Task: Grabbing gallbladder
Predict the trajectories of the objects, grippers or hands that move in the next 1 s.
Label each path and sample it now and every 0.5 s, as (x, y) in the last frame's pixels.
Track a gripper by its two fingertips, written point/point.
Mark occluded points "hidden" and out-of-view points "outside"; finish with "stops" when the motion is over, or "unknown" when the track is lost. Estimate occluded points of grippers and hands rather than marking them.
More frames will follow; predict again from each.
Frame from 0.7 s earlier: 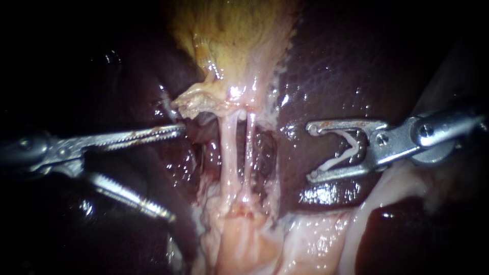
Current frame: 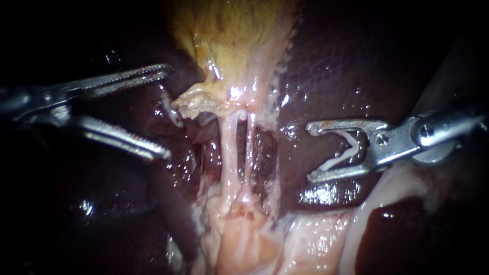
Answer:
left gripper: (171, 70)/(169, 155) (197, 78)/(204, 129) (205, 88)/(210, 105)

